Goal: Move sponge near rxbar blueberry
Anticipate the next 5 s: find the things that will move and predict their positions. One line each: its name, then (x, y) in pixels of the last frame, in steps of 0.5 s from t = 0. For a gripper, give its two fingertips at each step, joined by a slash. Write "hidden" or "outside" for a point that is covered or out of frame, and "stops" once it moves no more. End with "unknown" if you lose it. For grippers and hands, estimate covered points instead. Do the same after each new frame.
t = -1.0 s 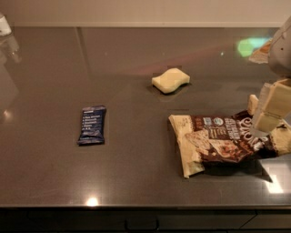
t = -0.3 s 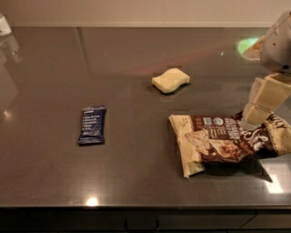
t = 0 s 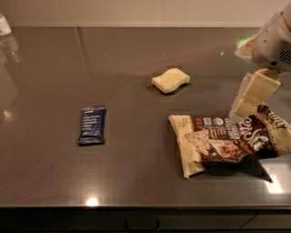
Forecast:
yellow sponge: (171, 81) (171, 81) (171, 81) (171, 81) (171, 81) (171, 81) (171, 81) (171, 80) (171, 78) (168, 77) (162, 78)
robot gripper: (233, 119)/(236, 53) (217, 108)/(225, 50) (201, 97)/(214, 46) (193, 93)/(207, 49) (187, 92)/(201, 53) (181, 92)/(195, 57) (176, 93)/(190, 59) (173, 93)/(184, 64) (172, 90)/(178, 72) (171, 88)/(175, 73) (166, 89)/(169, 73)

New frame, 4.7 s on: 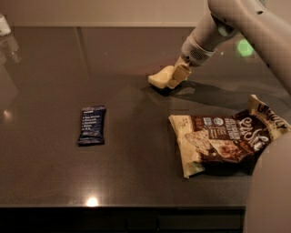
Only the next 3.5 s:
yellow sponge: (167, 77) (159, 78) (146, 82) (132, 89) (121, 97) (114, 103) (111, 106) (110, 107)
robot gripper: (170, 87)/(174, 73) (164, 89)/(167, 73) (152, 94)/(155, 77) (139, 101)/(142, 83) (129, 109)/(131, 89) (122, 116)/(124, 95) (119, 119)/(121, 98) (119, 121)/(121, 99)

